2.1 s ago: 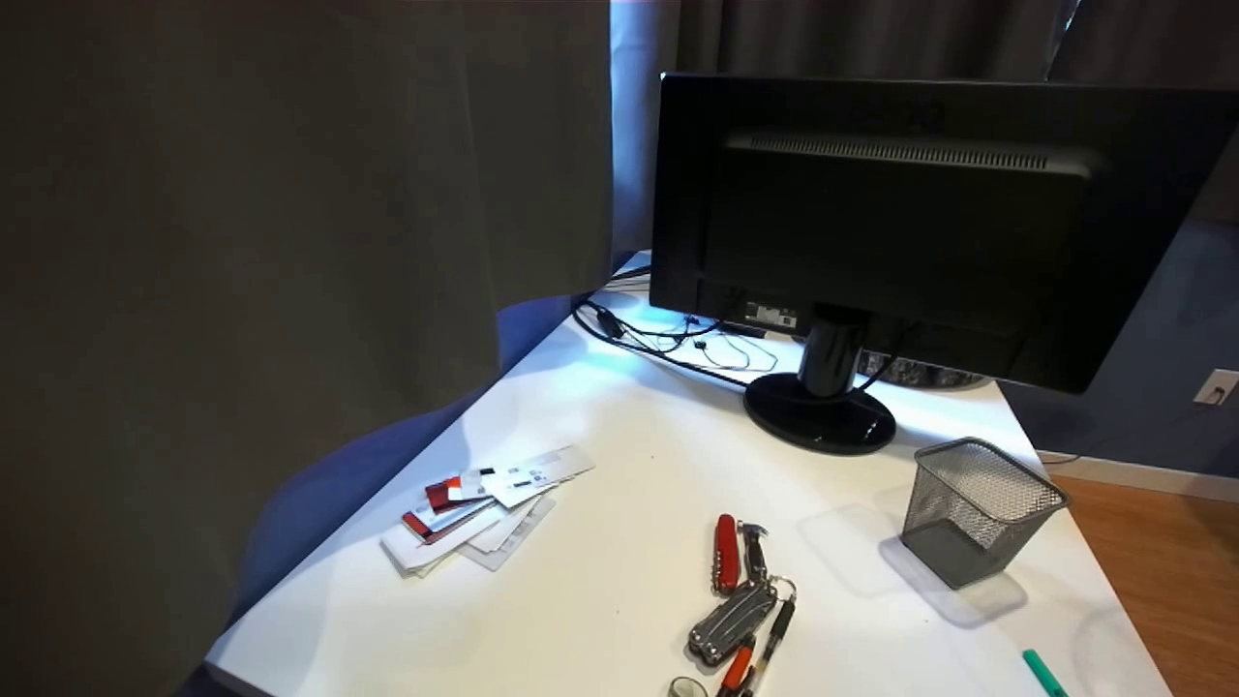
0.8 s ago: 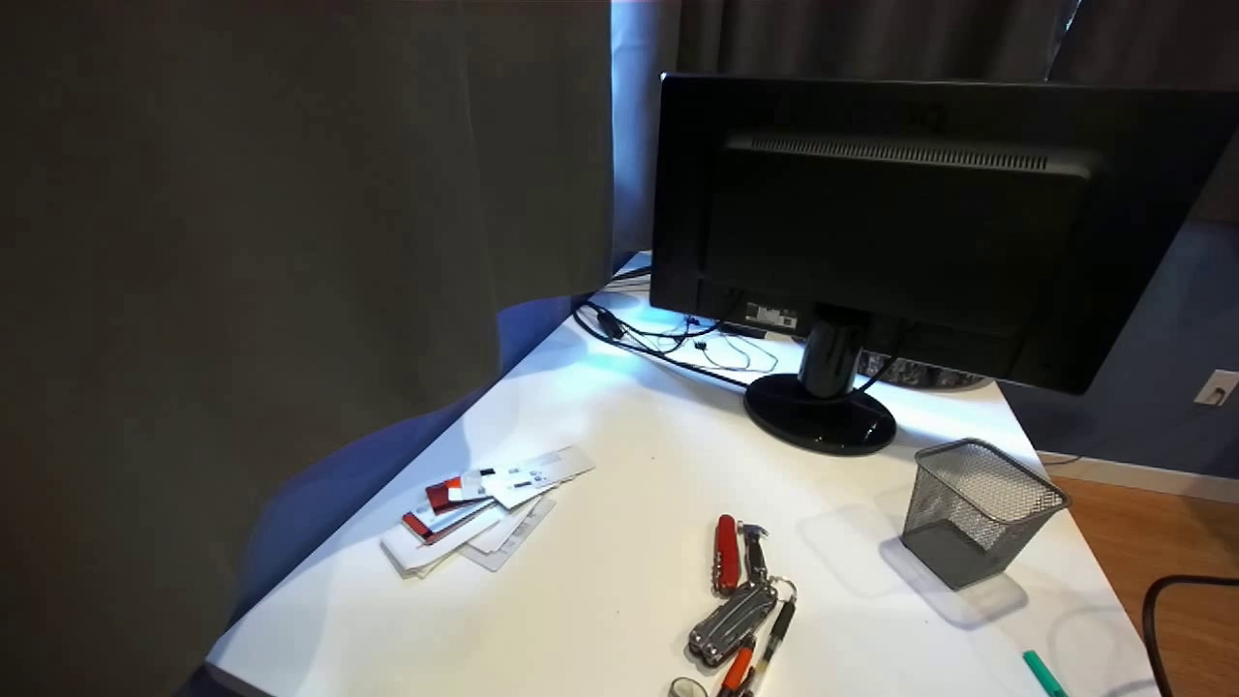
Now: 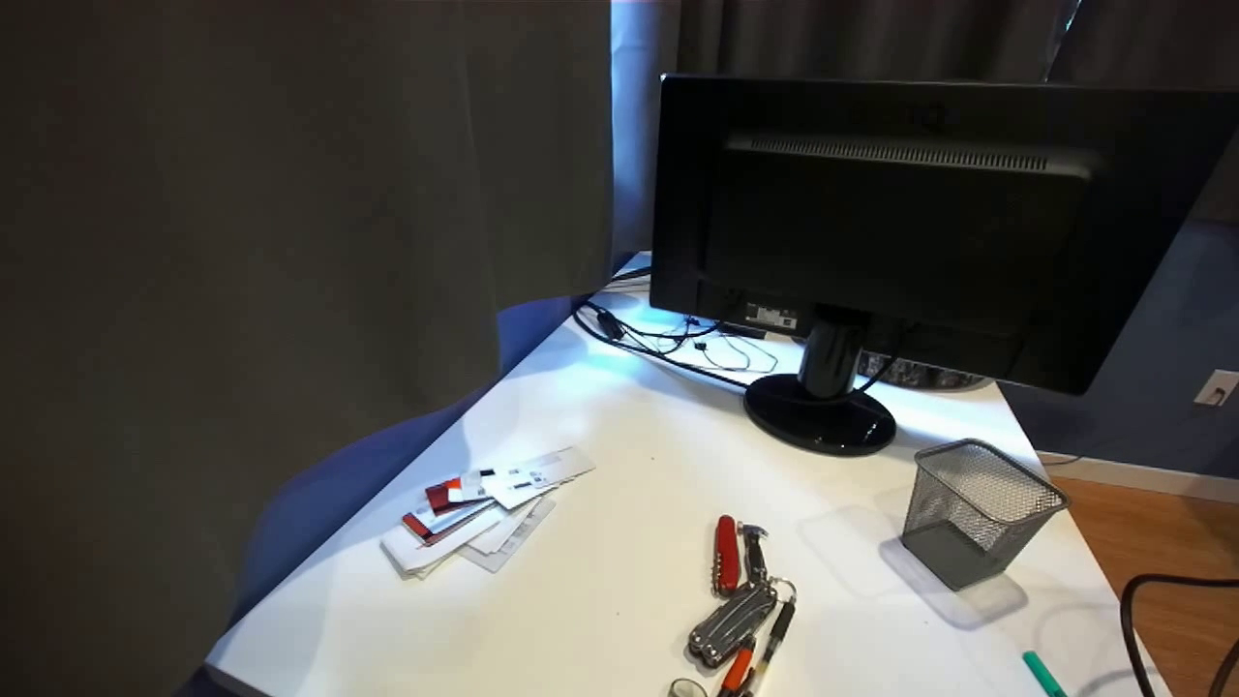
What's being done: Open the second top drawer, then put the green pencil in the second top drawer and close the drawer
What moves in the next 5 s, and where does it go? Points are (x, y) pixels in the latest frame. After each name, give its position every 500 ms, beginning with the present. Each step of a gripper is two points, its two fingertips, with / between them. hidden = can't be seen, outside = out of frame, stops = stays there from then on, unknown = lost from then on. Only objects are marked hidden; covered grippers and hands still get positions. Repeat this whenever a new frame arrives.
white drawer: hidden hidden hidden hidden (1171, 689) (1183, 691) (1197, 693) stops

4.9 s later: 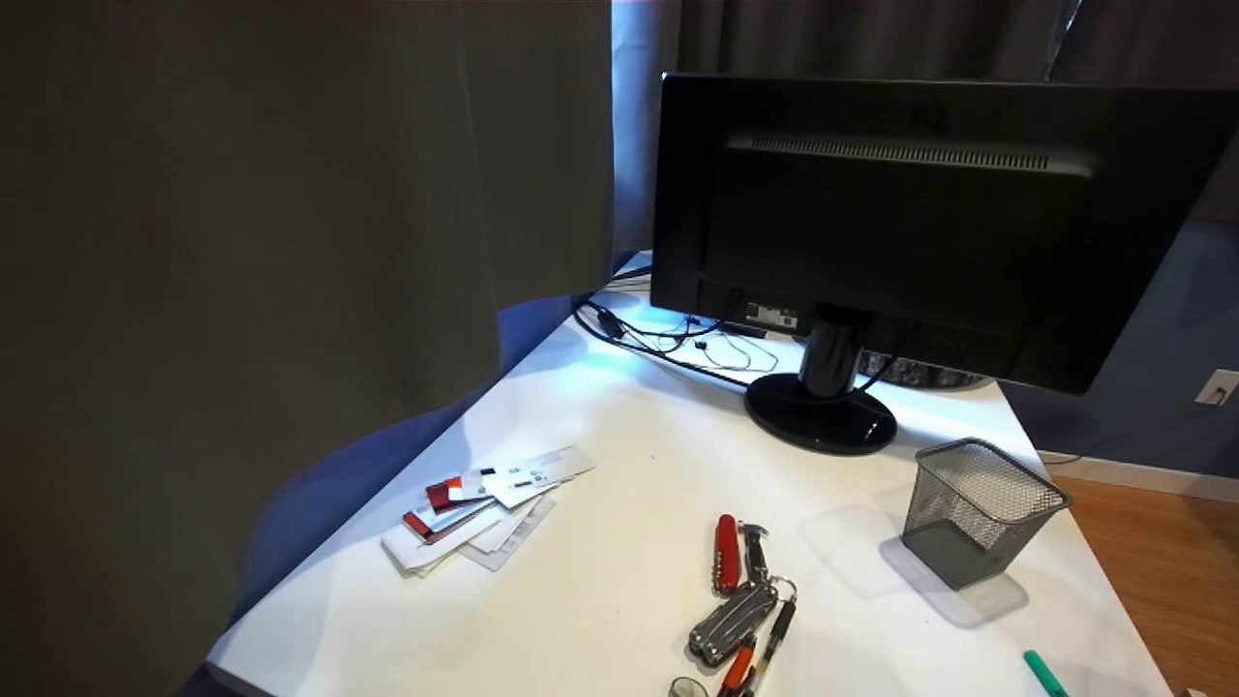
green pencil: (1047, 680) (1047, 680) (1047, 680) (1047, 680) (1062, 681) (1089, 680) (1157, 671) (1218, 670) (1233, 670) hidden hidden
black robot gripper: outside outside outside (1061, 695)/(1076, 693) (1065, 692)/(1079, 686) (1081, 687)/(1095, 677) (1148, 677)/(1162, 666) (1204, 674)/(1218, 664) outside outside outside

